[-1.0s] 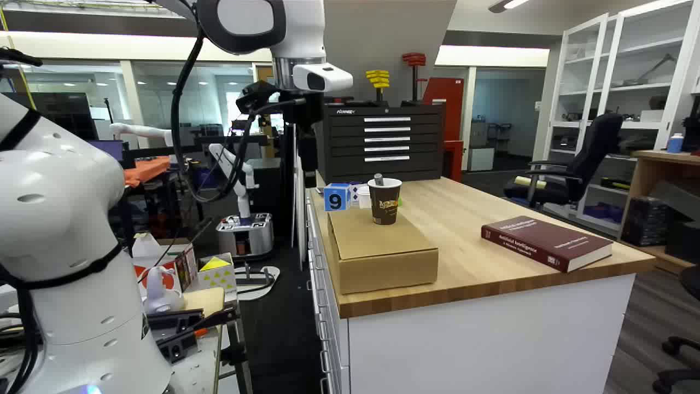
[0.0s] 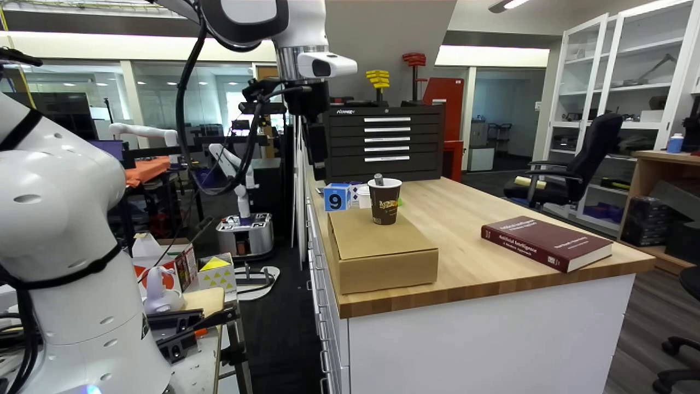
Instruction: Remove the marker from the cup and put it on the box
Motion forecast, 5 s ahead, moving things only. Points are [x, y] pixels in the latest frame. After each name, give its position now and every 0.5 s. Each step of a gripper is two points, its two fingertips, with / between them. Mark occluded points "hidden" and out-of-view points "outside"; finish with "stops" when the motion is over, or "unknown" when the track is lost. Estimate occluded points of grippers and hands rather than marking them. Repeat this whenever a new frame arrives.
gray marker with black cap: [384, 198] [384, 198] [384, 198] [384, 198] [384, 198] [384, 198] [384, 198] [387, 193] [385, 175] [387, 154] [395, 148]
gripper: [321, 180]/[314, 165] [355, 159]/[339, 154] [376, 155]/[354, 153] [381, 158]/[356, 156] [387, 169]/[361, 168] [390, 178]/[365, 175] [385, 182]/[373, 181] [384, 181]/[377, 180] [380, 162]/[373, 162] [376, 135]/[368, 137] [387, 128]/[380, 130]

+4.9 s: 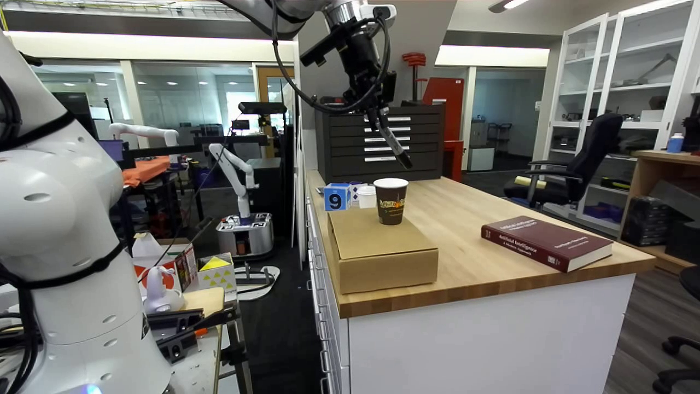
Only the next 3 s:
gray marker with black cap: [395, 144] [397, 174] [396, 203] [388, 220] [376, 226] [364, 232] [362, 233]
gripper: [385, 127]/[378, 129] [393, 152]/[385, 153] [387, 187]/[380, 188] [381, 202]/[374, 201] [356, 223]/[349, 222] [354, 231]/[341, 230] [361, 228]/[336, 225]

